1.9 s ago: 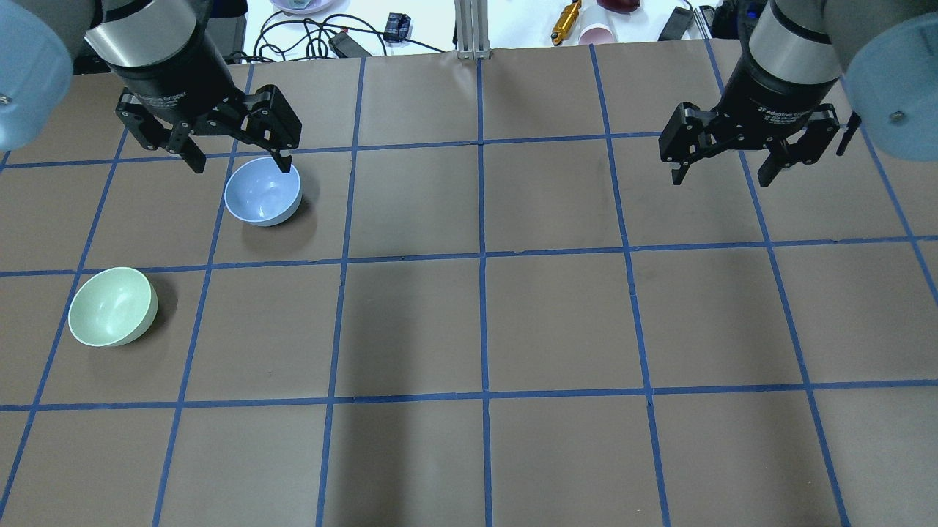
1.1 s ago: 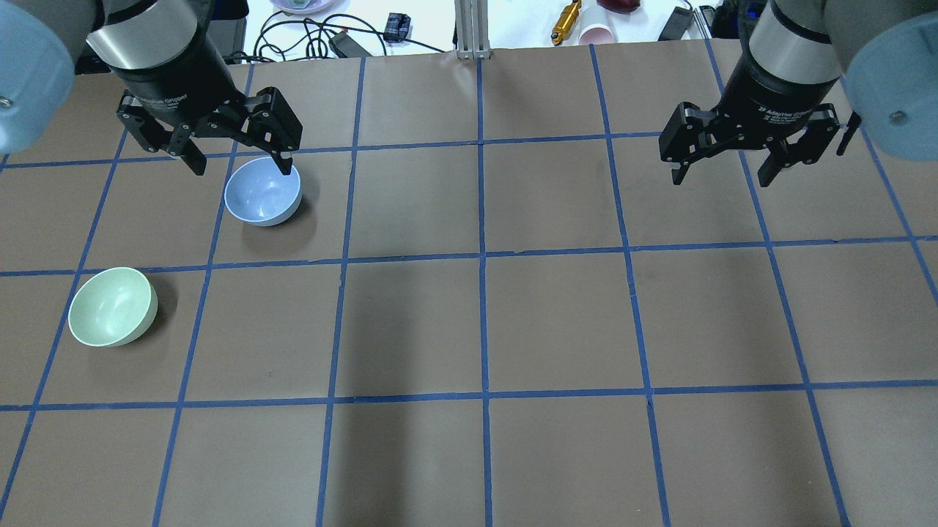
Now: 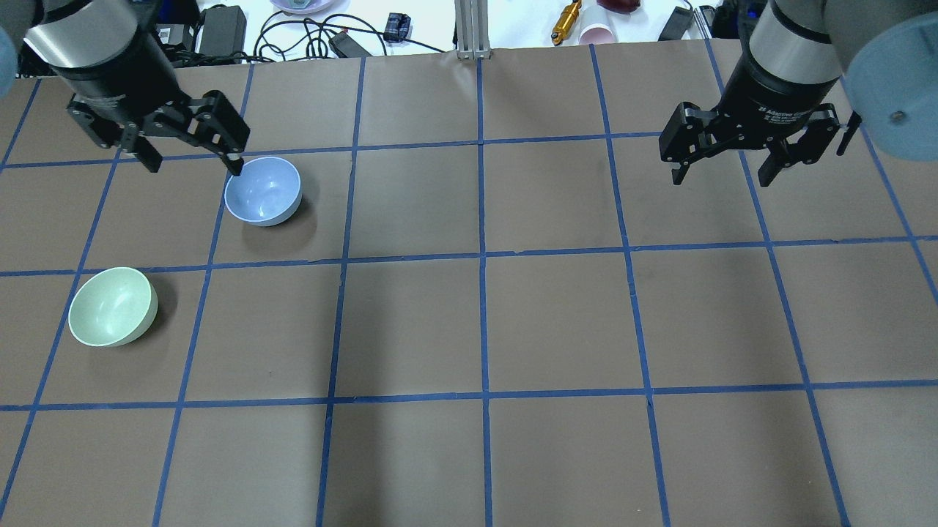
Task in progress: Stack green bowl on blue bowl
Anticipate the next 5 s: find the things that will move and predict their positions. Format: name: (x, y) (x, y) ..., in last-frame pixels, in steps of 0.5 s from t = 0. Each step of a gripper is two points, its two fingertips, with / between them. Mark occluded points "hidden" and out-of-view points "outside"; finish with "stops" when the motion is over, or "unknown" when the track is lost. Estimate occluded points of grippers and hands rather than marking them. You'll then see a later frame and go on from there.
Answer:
robot's left gripper: (162, 168)/(237, 170) (59, 207)/(123, 210) (20, 250)/(75, 252) (33, 282)/(80, 283) (48, 299)/(90, 298) (71, 314)/(109, 312) (80, 319)/(117, 317) (85, 321)/(120, 319) (102, 323)/(116, 321) (101, 320)/(108, 319) (96, 315)/(101, 314)

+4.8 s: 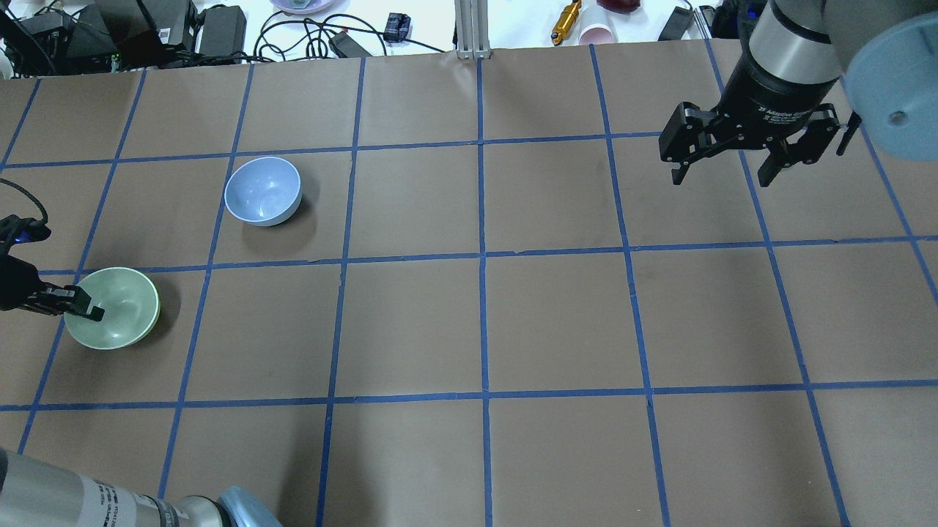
green bowl: (111, 309) (107, 277) (108, 242) (156, 186) (219, 149) (239, 153) (248, 160) (246, 164) (252, 168) (254, 173) (257, 179)
robot's left gripper: (97, 316)/(102, 316) (90, 307)/(94, 307) (97, 253)/(101, 252) (144, 190)/(148, 189) (204, 168)/(209, 166) (225, 175)/(229, 172) (234, 181)/(238, 179) (231, 184)/(235, 182) (225, 186)/(239, 179) (198, 178)/(235, 157) (189, 155)/(237, 137)

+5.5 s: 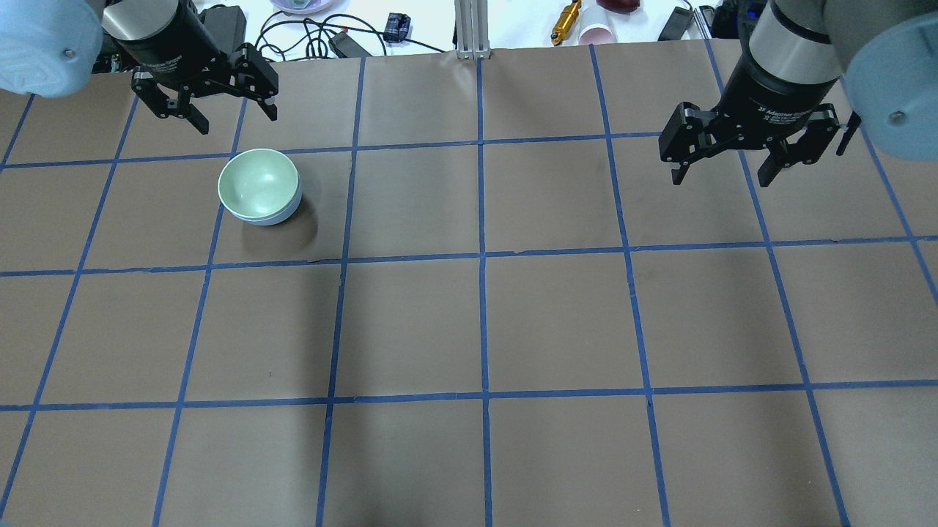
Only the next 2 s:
robot's left gripper: (209, 129)/(272, 115) (207, 136)/(279, 126) (213, 151)/(288, 144) (213, 157)/(288, 152) (206, 158)/(282, 153)

